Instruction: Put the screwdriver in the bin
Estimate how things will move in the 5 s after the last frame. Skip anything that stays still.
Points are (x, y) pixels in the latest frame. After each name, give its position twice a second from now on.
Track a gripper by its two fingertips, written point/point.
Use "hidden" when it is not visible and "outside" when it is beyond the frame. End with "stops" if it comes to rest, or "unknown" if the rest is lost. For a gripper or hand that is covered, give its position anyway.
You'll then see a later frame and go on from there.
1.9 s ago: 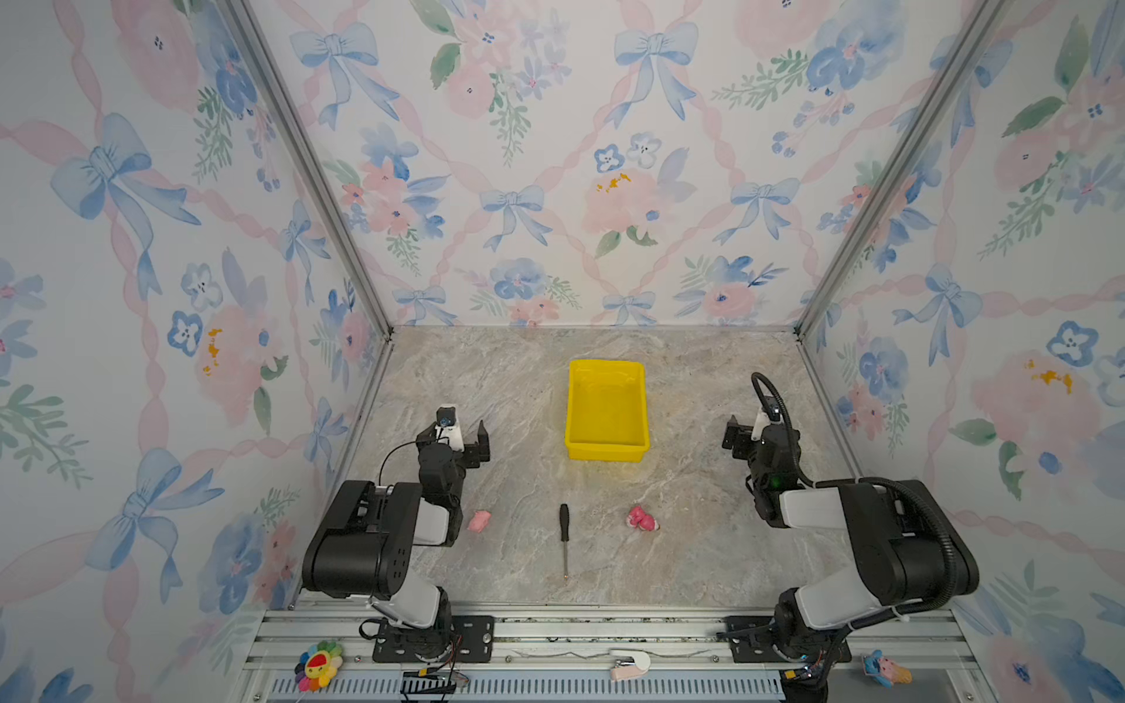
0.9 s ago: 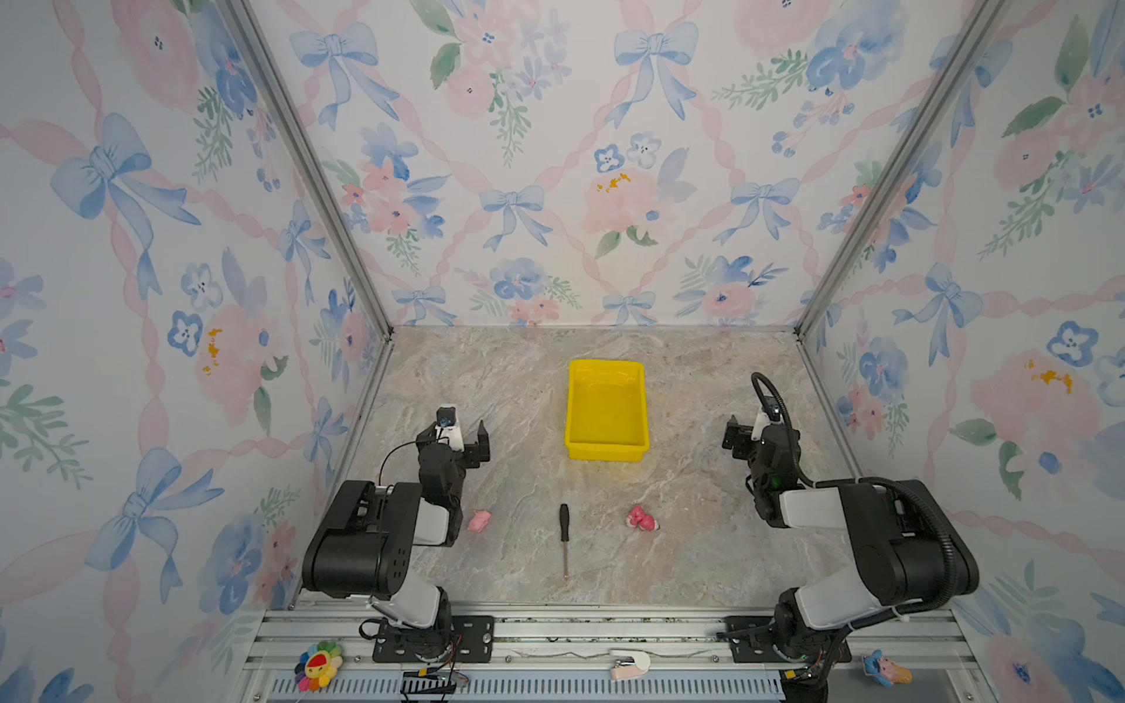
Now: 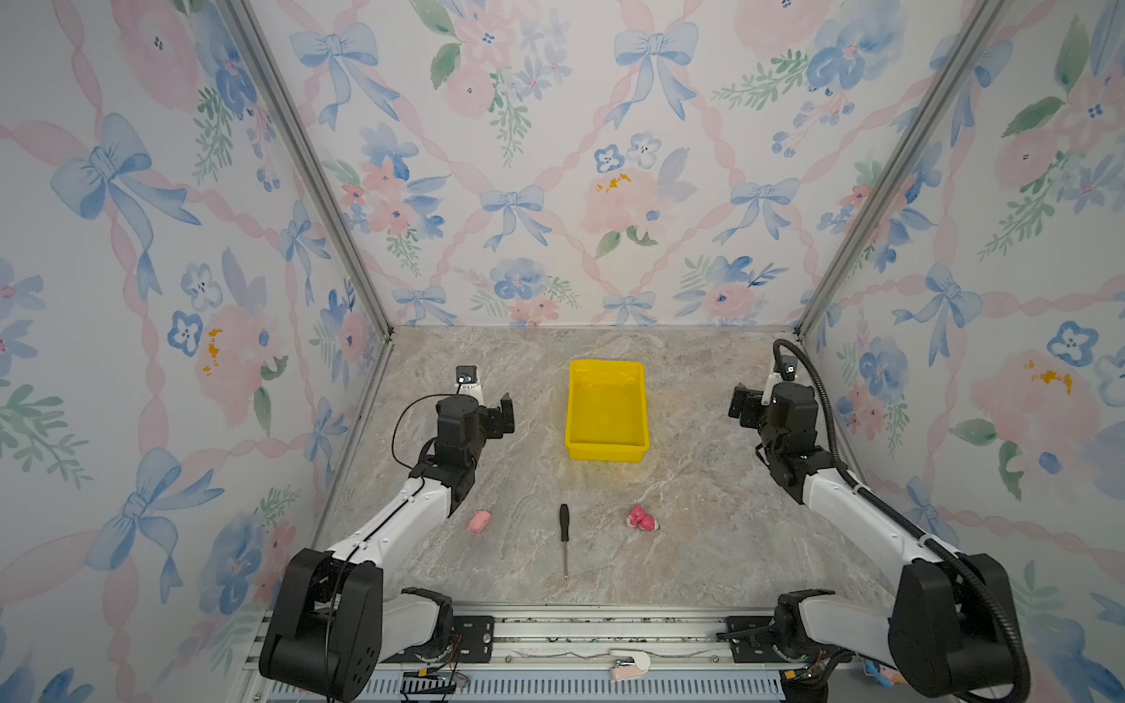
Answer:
black-handled screwdriver: (564, 538) (564, 538) (564, 538) (564, 538) (564, 538) (566, 538) (571, 538) (588, 498) (600, 405) stops
robot's left gripper: (462, 397)/(507, 396) (503, 412)/(547, 408) (535, 461)/(578, 464) (536, 493)/(574, 496) (549, 514)/(579, 516) (560, 516)/(577, 516) (566, 518)/(574, 518) (584, 478)/(591, 478) (598, 385)/(605, 385) (591, 382)/(597, 382) (593, 392)/(598, 391)
robot's right gripper: (739, 386)/(787, 392) (722, 391)/(768, 401) (677, 418)/(725, 418) (661, 428)/(710, 424) (665, 426)/(713, 422) (683, 422)/(730, 421) (685, 422)/(730, 420) (692, 422)/(737, 419) (702, 424)/(749, 423) stops

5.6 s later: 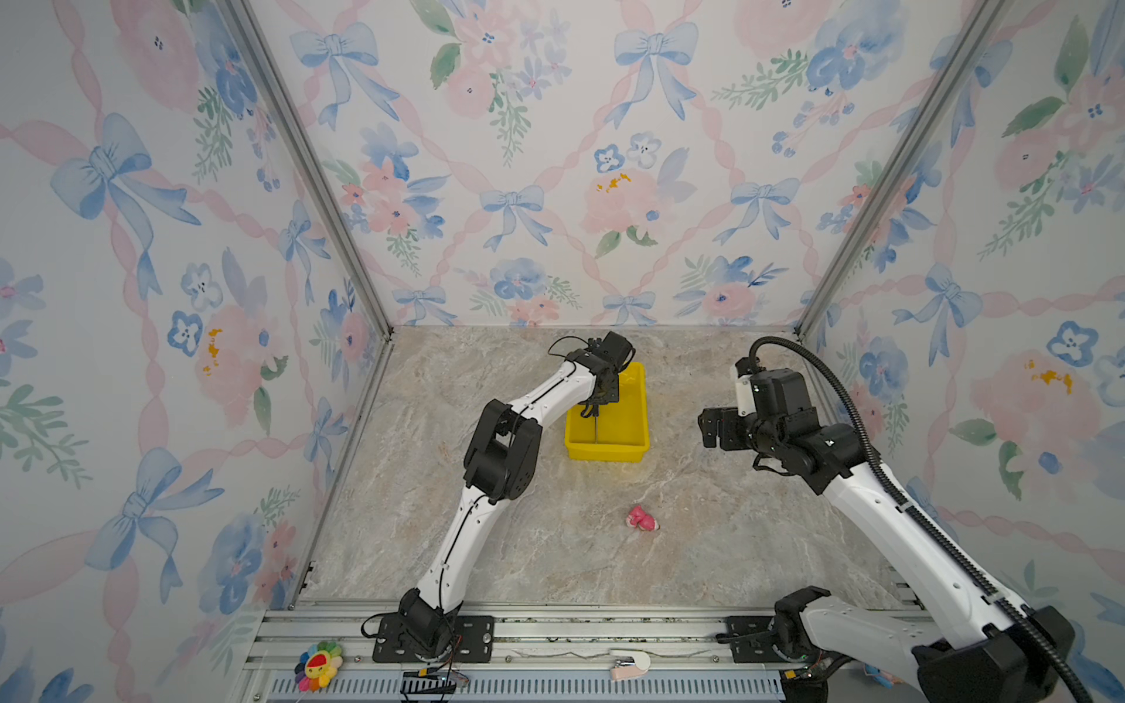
robot's left gripper: (593, 395)/(599, 395) (593, 399)/(599, 399) (592, 402)/(598, 402) (592, 402)/(599, 402) (584, 403)/(611, 402) (590, 382)/(630, 381) (554, 373)/(598, 375) (484, 394)/(529, 394) (474, 386)/(518, 383) (461, 422)/(505, 425) (431, 455)/(477, 452)
robot's right gripper: (700, 420)/(747, 417) (702, 419)/(749, 416) (702, 418)/(750, 416) (706, 416)/(754, 414) (709, 413)/(757, 411) (716, 411)/(765, 409) (713, 408)/(760, 409) (718, 411)/(765, 417) (725, 412)/(772, 417) (744, 442)/(793, 448) (744, 440)/(792, 446)

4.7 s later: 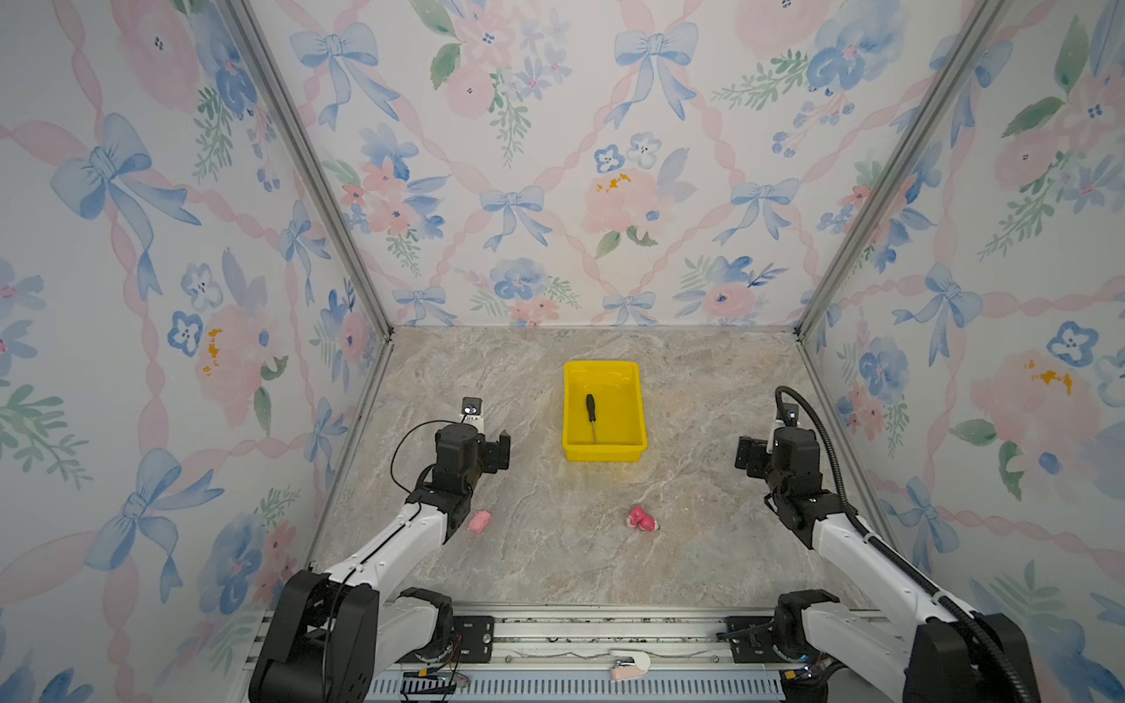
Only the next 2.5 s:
robot's left gripper: (459, 429)/(503, 433) (424, 459)/(470, 454) (440, 434)/(483, 433) stops
robot's right gripper: (746, 439)/(794, 445) (745, 436)/(792, 443) (742, 421)/(787, 430) (729, 418)/(772, 422) stops

